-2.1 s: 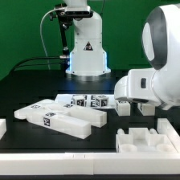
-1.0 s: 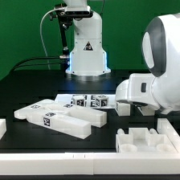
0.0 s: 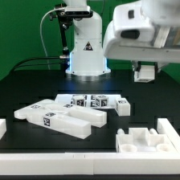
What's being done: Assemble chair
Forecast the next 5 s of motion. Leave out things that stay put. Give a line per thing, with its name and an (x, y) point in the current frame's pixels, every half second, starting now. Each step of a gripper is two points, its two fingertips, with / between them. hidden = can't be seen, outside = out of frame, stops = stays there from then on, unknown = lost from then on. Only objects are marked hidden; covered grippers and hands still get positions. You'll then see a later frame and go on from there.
white chair leg: (144, 74) (155, 76) (167, 79) (170, 97) (170, 107) (167, 119) (167, 122) (168, 127) (170, 131) (168, 131) (168, 131)
gripper: (139, 70)/(152, 71) (150, 71)/(164, 70) (159, 70)/(174, 69) (163, 84)/(178, 83) (158, 96)/(173, 95) (159, 106)/(174, 105) (162, 108)/(176, 107) (161, 115)/(176, 114) (161, 119)/(175, 118) (146, 122)/(178, 118) (154, 122)/outside

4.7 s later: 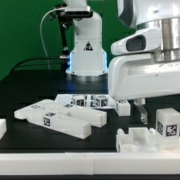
gripper: (150, 123)/outside (155, 122)/outside (162, 121)/(178, 121) (165, 120)/(177, 123) (153, 121)/outside (151, 123)/outside (160, 123)/outside (161, 122)/(178, 123) (162, 121)/(171, 125) (156, 122)/outside (150, 125)/outside

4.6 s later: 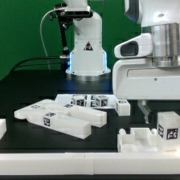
gripper: (155, 123)/outside (151, 125)/outside (160, 124)/(177, 124) (162, 120)/(173, 125) (155, 119)/outside (151, 121)/outside (157, 124)/outside (159, 122)/(176, 124) (159, 120)/(166, 125) (158, 121)/outside (157, 123)/outside

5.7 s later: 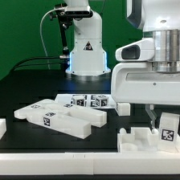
gripper: (161, 128)/(178, 129) (167, 125)/(178, 130) (168, 126)/(171, 132) (167, 121)/(173, 134) (163, 108)/(170, 117) (156, 103)/(171, 111) (150, 99)/(176, 104) (138, 99)/(170, 101) (132, 100)/(164, 100) (123, 99)/(153, 99) (122, 104)/(151, 101)

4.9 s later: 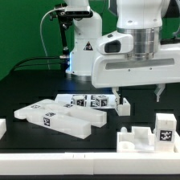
white chair leg: (123, 107) (123, 107) (123, 107) (123, 107) (123, 107) (123, 107) (123, 106) (123, 104) (123, 102) (125, 79) (128, 82)
gripper: (123, 103)/(152, 101) (114, 101)/(142, 98) (111, 93)/(139, 92) (111, 95)/(137, 96) (117, 101)/(143, 100) (115, 101)/(140, 101) (114, 102)/(139, 103) (113, 106)/(134, 107) (118, 105)/(129, 106) (119, 76)/(132, 76) (121, 77)/(135, 76)

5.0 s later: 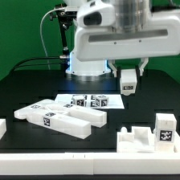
white chair leg: (128, 82) (127, 86) (129, 97) (127, 108) (127, 119) (127, 128) (128, 130) (127, 130) (126, 129) (127, 130) (129, 131)
gripper: (121, 77)/(135, 76) (118, 76)/(134, 74) (122, 85)/(138, 84) (116, 89)/(132, 88) (120, 104)/(136, 104) (119, 113)/(134, 113) (119, 116)/(135, 116) (109, 115)/(143, 114) (110, 114)/(147, 112) (120, 114)/(137, 114) (123, 116)/(134, 119)

